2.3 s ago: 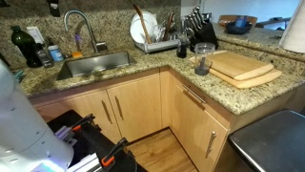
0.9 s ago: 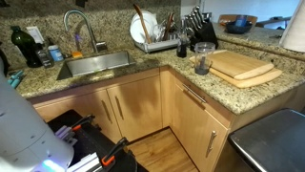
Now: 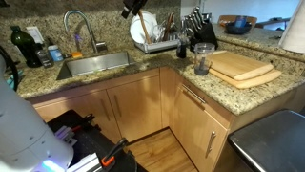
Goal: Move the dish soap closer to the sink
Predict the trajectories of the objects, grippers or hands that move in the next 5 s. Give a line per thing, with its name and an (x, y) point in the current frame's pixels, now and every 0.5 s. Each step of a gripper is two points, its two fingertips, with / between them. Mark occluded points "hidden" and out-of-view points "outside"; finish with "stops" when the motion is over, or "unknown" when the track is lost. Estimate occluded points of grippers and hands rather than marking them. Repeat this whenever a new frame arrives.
gripper: (126, 18)/(134, 15) outside outside (165, 5)/(178, 3) (175, 18)/(189, 18) (173, 34)/(185, 34) (173, 32)/(185, 29) (173, 27)/(185, 22) (179, 29)/(192, 27) (176, 33)/(188, 32) (177, 33)/(187, 32)

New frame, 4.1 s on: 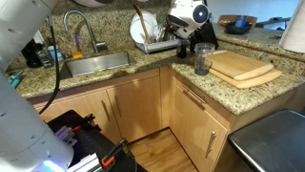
clear dish soap bottle with dark blue liquid: (182, 42) (182, 42) (182, 42) (181, 41) (177, 39) (180, 29) (182, 31) (170, 33) (156, 35) (143, 37) (138, 46)
gripper: (179, 29)/(192, 27) (176, 33)/(188, 32) (178, 33)/(186, 32) (180, 34)/(185, 33) (178, 31)/(182, 32) (181, 15)/(186, 16) (182, 17)/(187, 18) (172, 35)/(177, 35) (160, 32)/(164, 33) (141, 27)/(145, 26) (138, 33)/(142, 32)

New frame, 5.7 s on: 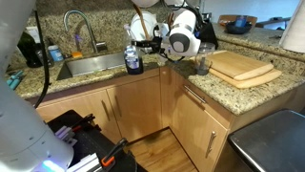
clear dish soap bottle with dark blue liquid: (132, 54) (134, 43) (117, 40) (124, 42) (131, 45) (137, 49) (139, 49) (133, 46) (135, 48) stops
gripper: (132, 44)/(135, 43) (130, 31)/(133, 30) (114, 27)/(117, 27) (121, 30)/(124, 29) (129, 37)/(133, 35) (134, 37)/(138, 36) (139, 36)/(142, 36) (131, 33)/(134, 32) (133, 36)/(137, 36) (136, 37)/(140, 36) (136, 37)/(140, 36)

